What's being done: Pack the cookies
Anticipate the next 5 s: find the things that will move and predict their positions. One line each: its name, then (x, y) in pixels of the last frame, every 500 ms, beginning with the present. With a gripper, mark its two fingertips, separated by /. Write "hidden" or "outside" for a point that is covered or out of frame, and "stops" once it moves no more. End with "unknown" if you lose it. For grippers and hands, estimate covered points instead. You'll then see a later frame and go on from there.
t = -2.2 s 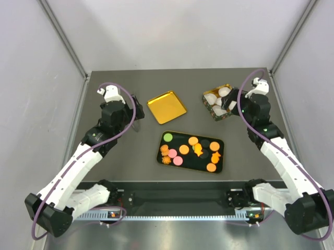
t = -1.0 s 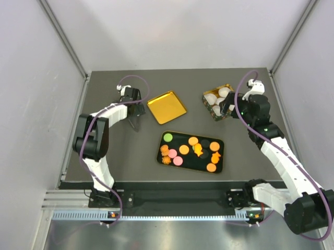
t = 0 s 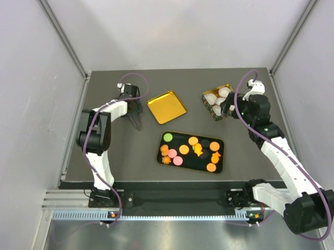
metal tongs: (134, 117) (136, 112) (139, 106) (158, 113) (174, 134) (183, 151) (188, 157) (190, 157) (190, 158) (191, 156) (193, 152)
robot's left gripper: (127, 115)/(138, 112) (126, 118)/(135, 115) (132, 108)/(142, 107) (151, 110)/(161, 111) (171, 134)/(180, 138) (178, 151)/(187, 156) (182, 155)/(191, 161) (185, 155)/(194, 160) (186, 155)/(193, 159) (186, 155)/(192, 159) (189, 151)/(194, 154)

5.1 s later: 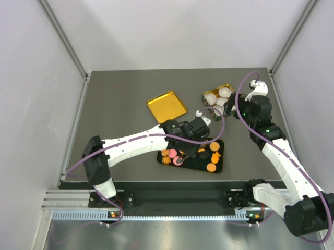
metal tongs: (193, 151) (203, 123) (205, 102) (204, 103) (204, 105) (204, 106) (204, 105) (203, 107) (186, 129) (180, 145) (180, 151)
orange fish-shaped cookie: (202, 145) (212, 114) (213, 92) (212, 93) (211, 95) (211, 97) stops
robot's left gripper: (189, 150)/(194, 154) (200, 125)/(206, 128) (202, 100)/(207, 102) (201, 101)/(206, 103) (201, 102)/(206, 104) (199, 105)/(205, 107) (199, 104)/(206, 107) (202, 100)/(209, 103) (183, 128)/(190, 130) (174, 149)/(182, 152) (175, 150)/(183, 153)
robot's right gripper: (226, 104)/(245, 106) (231, 103)/(251, 107) (240, 101)/(260, 107) (241, 101)/(261, 107) (241, 101)/(261, 107) (240, 101)/(261, 107) (240, 101)/(260, 107) (240, 101)/(260, 107) (237, 102)/(256, 107) stops

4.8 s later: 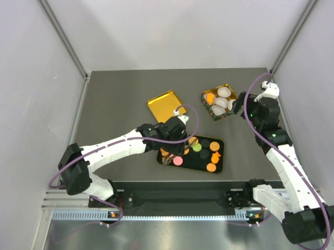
metal tongs: (180, 151) (180, 151) (182, 151) (182, 151) (182, 151) (183, 150) (186, 142) (193, 126) (207, 109) (208, 111) (208, 114)
round orange cookie: (193, 141) (193, 141) (193, 141) (193, 141) (193, 141) (193, 140) (197, 132) (205, 114) (216, 98) (217, 102) (217, 103)
robot's left gripper: (175, 150)/(183, 153) (175, 150)/(184, 153) (176, 149)/(186, 153) (177, 149)/(186, 153) (177, 149)/(187, 153) (178, 149)/(186, 152) (178, 148)/(185, 150) (189, 127)/(196, 130) (203, 109)/(210, 111) (204, 112)/(210, 114) (203, 115)/(209, 117)

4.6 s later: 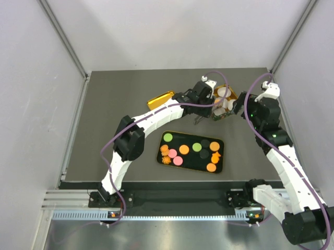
metal tongs: (208, 111) (207, 116) (208, 116) (208, 115) (208, 115) (208, 115) (204, 113) (181, 139) (175, 151) (175, 155) (175, 155)
round orange cookie: (217, 102) (217, 104) (217, 105) (217, 105) (217, 106) (217, 111) stops
robot's left gripper: (204, 112)/(210, 114) (203, 117)/(209, 119) (203, 116)/(210, 119) (203, 116)/(210, 118) (203, 116)/(210, 119) (202, 116)/(210, 119) (201, 114)/(209, 117) (176, 140)/(184, 144) (169, 150)/(178, 155) (169, 153)/(178, 158) (169, 153)/(178, 158)

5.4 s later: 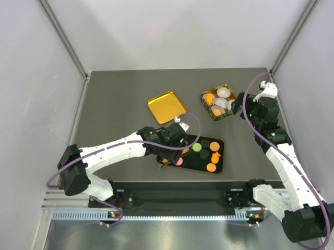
metal tongs: (175, 156) (174, 157) (175, 154) (183, 142) (208, 113) (211, 110) (213, 108) (213, 109) (211, 111) stops
round orange cookie: (184, 149) (183, 149) (185, 145) (193, 133) (218, 100) (220, 97) (222, 96) (222, 98) (220, 100) (220, 102) (220, 103)
robot's left gripper: (167, 155)/(177, 160) (167, 156)/(176, 161) (169, 156)/(175, 160) (175, 143)/(182, 146) (203, 114)/(210, 117) (210, 109)/(217, 112) (208, 108)/(215, 111) (209, 109)/(215, 112) (207, 111)/(214, 114) stops

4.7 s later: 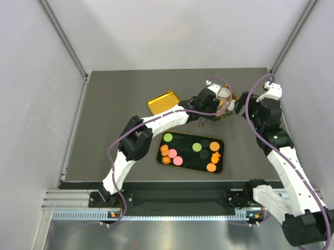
metal tongs: (211, 111) (210, 110) (184, 121) (159, 146) (156, 153) (155, 157) (156, 158) (159, 156) (166, 152) (171, 153) (172, 153)
orange swirl cookie: (164, 149) (164, 149) (164, 149) (164, 149) (164, 149) (164, 149) (165, 149) (167, 146) (175, 144) (181, 145) (182, 146)
robot's left gripper: (207, 111)/(215, 114) (206, 110)/(214, 113) (180, 121)/(187, 124) (153, 147)/(162, 149) (150, 154)/(158, 156) (150, 155)/(158, 158) (152, 157)/(158, 159) (156, 154)/(162, 156) (163, 151)/(169, 153) (169, 152)/(175, 154) (169, 151)/(177, 154)

